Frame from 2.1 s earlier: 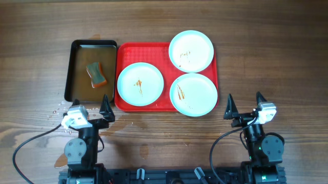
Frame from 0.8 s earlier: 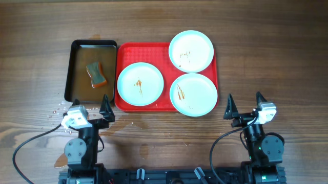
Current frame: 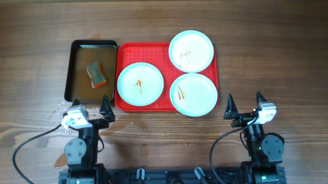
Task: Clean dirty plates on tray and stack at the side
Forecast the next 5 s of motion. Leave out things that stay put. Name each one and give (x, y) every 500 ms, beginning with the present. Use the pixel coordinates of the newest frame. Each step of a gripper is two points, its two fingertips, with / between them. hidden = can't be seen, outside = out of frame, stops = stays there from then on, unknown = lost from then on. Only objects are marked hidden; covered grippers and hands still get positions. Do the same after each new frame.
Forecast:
robot's left gripper: (78, 100)/(104, 95) (78, 100)/(104, 95) (78, 100)/(104, 95) (77, 100)/(102, 95) (75, 99)/(102, 94) (74, 98)/(101, 93) (68, 88)/(98, 83) (77, 86)/(103, 75) (80, 75)/(104, 65) (79, 72)/(104, 62) (79, 77)/(101, 65)
robot's right gripper: (230, 94)/(257, 92) (230, 94)/(257, 92) (228, 94)/(255, 90) (227, 94)/(254, 89) (227, 94)/(255, 88) (226, 87)/(255, 80) (220, 75)/(249, 62) (213, 58)/(237, 48) (181, 55)/(195, 53) (160, 73)/(167, 72) (159, 75)/(164, 74)

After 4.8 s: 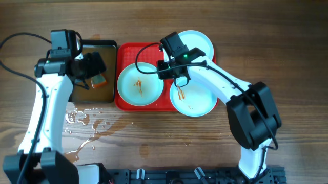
green and orange sponge: (96, 75) (96, 75) (97, 75) (97, 75) (96, 72) (96, 70) (108, 72) (130, 77) (142, 83) (143, 89) (143, 89)
robot's left gripper: (80, 75)/(102, 64) (80, 76)/(102, 65) (86, 70)/(96, 65) (95, 75)/(102, 72) (99, 77)/(99, 77) (95, 69)/(95, 69) (101, 70)/(101, 70) (130, 74)/(130, 74) (147, 87)/(147, 87) (139, 91)/(139, 91) (142, 87)/(142, 87)
robot's right gripper: (159, 73)/(164, 72) (160, 78)/(165, 78) (161, 80)/(162, 80) (161, 80)/(162, 80) (161, 80)/(162, 80) (161, 80)/(162, 80) (162, 80)/(162, 80) (162, 79)/(162, 79) (162, 79)/(162, 79) (162, 79)/(162, 79) (158, 78)/(158, 78)

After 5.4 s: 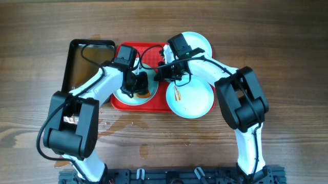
light blue plate: (135, 84) (133, 80) (142, 77) (147, 76) (148, 77) (143, 79) (141, 76) (155, 56) (156, 40) (199, 42) (254, 55)
green and orange sponge: (142, 87) (136, 83) (134, 80) (132, 74) (131, 64) (112, 68) (94, 73) stops
robot's left gripper: (146, 88)/(146, 88) (136, 84)/(136, 84) (135, 85)/(135, 85) (138, 79)/(138, 79) (135, 67)/(135, 67) (98, 66)/(99, 66) (93, 71)/(93, 71) stops
robot's right gripper: (155, 80)/(155, 80) (153, 81)/(153, 81) (168, 75)/(168, 75) (169, 76)/(169, 76) (170, 76)/(170, 76) (162, 74)/(169, 74) (160, 79)/(160, 79) (177, 52)/(177, 52) (173, 39)/(173, 39) (179, 55)/(179, 55) (275, 67)/(275, 67)

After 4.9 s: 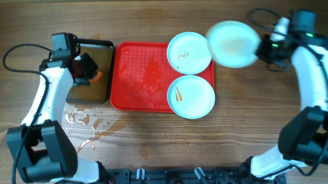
light blue plate: (233, 44) (253, 71) (253, 76) stops
light blue plate: (191, 97) (191, 97) (191, 97) (187, 98) (182, 100) (151, 84) (150, 84) (149, 85) (146, 86) (146, 85) (146, 81)
green and orange sponge: (94, 75) (94, 75) (94, 75) (94, 75) (94, 75) (94, 75) (103, 66) (114, 62) (131, 75) (139, 86) (140, 85)
robot's left gripper: (92, 70)/(92, 70) (92, 70)/(92, 70) (92, 70)/(92, 70) (92, 70)/(92, 70) (92, 70)/(92, 70) (92, 70)/(92, 70) (94, 70)/(94, 70) (114, 60)/(114, 60) (136, 74)/(136, 74) (144, 94)/(144, 94) (133, 77)/(133, 77)
robot's right gripper: (259, 55)/(260, 55) (273, 87)/(275, 88) (236, 72)/(244, 77) (208, 97)/(217, 99) (205, 101)/(206, 101) (173, 88)/(174, 89) (170, 76)/(179, 77) (169, 84)/(169, 84) stops

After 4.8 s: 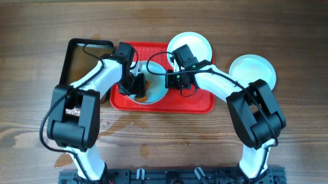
light blue plate: (146, 82) (146, 78) (143, 87) (145, 77) (146, 87) (143, 84) (143, 85) (147, 75) (150, 65) (153, 54) (164, 54)
green and orange sponge: (143, 90) (136, 76) (142, 95) (141, 72) (147, 87) (134, 79) (113, 67) (106, 69) (98, 71) (91, 74) (91, 74)
robot's left gripper: (142, 92)/(142, 92) (135, 74)/(136, 74) (142, 96)/(142, 96) (139, 68)/(139, 68) (150, 89)/(150, 89) (129, 78)/(129, 78) (110, 64)/(111, 64) (81, 65)/(81, 65) (84, 70)/(84, 70) (87, 71)/(87, 71) (87, 71)/(87, 71)
robot's right gripper: (167, 84)/(167, 84) (167, 84)/(167, 84) (165, 86)/(165, 86) (166, 83)/(166, 83) (167, 84)/(167, 84) (165, 84)/(165, 84) (165, 84)/(166, 84) (163, 82)/(163, 82) (174, 73)/(174, 73) (174, 54)/(174, 54) (175, 44)/(175, 44)

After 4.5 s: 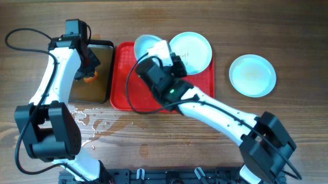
light blue plate: (153, 54) (164, 54) (176, 53) (251, 52) (252, 75) stops
light blue plate: (190, 53) (190, 53) (190, 53) (190, 53) (190, 53) (190, 53) (186, 61) (183, 69) (182, 71) (182, 71) (176, 65)
robot's right gripper: (174, 54)/(174, 54) (175, 44)/(175, 44) (172, 64)/(172, 64) (272, 67)/(272, 67) (265, 79)/(274, 89) (206, 52)/(217, 57) (201, 67)/(203, 68) (183, 84)/(183, 84) (180, 54)/(186, 54) (196, 58)/(204, 58) (197, 67)/(198, 67)

